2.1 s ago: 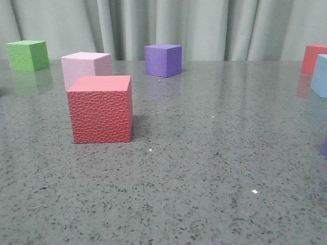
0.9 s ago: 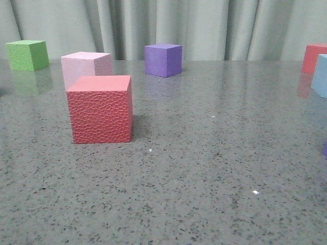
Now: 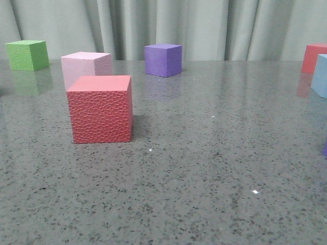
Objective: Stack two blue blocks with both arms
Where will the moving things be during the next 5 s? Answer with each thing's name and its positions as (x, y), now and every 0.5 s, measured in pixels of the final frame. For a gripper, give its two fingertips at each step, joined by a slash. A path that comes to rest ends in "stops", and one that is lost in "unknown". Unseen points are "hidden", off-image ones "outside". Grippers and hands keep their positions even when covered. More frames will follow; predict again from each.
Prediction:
light blue block: (324, 76) (324, 76) (324, 76) (324, 76) (324, 76) (324, 76) (324, 76) (324, 76) (324, 76) (315, 71) (270, 47)
robot's right gripper: outside outside outside outside outside outside outside outside (323, 71)/outside (326, 67)/outside (268, 35)/(298, 39)

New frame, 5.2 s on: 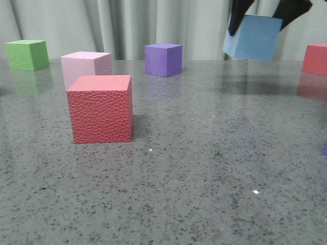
light blue block: (252, 38) (226, 52) (211, 67) (204, 74) stops
robot's right gripper: (236, 31)/(265, 36) (192, 53)/(218, 59) (189, 65)/(216, 70) (185, 64)/(217, 71) (184, 61)/(217, 69) (192, 8)/(227, 14) outside outside outside outside outside

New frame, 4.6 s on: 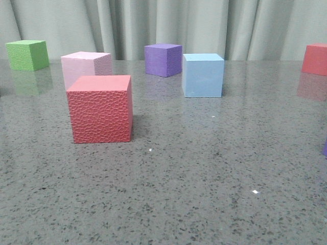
light blue block: hidden hidden hidden hidden hidden hidden hidden hidden hidden (42, 0) (138, 0)

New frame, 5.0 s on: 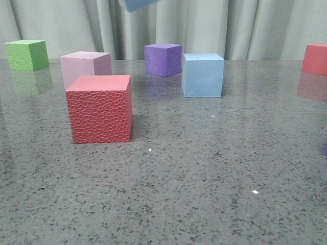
light blue block: (138, 0) (180, 3) (191, 9) (200, 20) (199, 27) (201, 27) (200, 28) (200, 30) (200, 33) (201, 33) (203, 38)
robot's left gripper: outside outside outside outside/(191, 7) (184, 3)/(190, 13) (186, 3)/(192, 12) (186, 3)/(192, 12) (186, 6)/(192, 15) (186, 11)/(192, 20) (186, 9)/(193, 19) (185, 8)/(194, 22)

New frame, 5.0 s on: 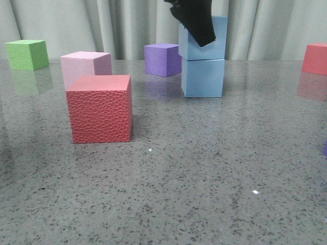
robot's left gripper: (185, 8)/(194, 22) outside/(192, 13) outside outside outside outside outside outside outside outside outside

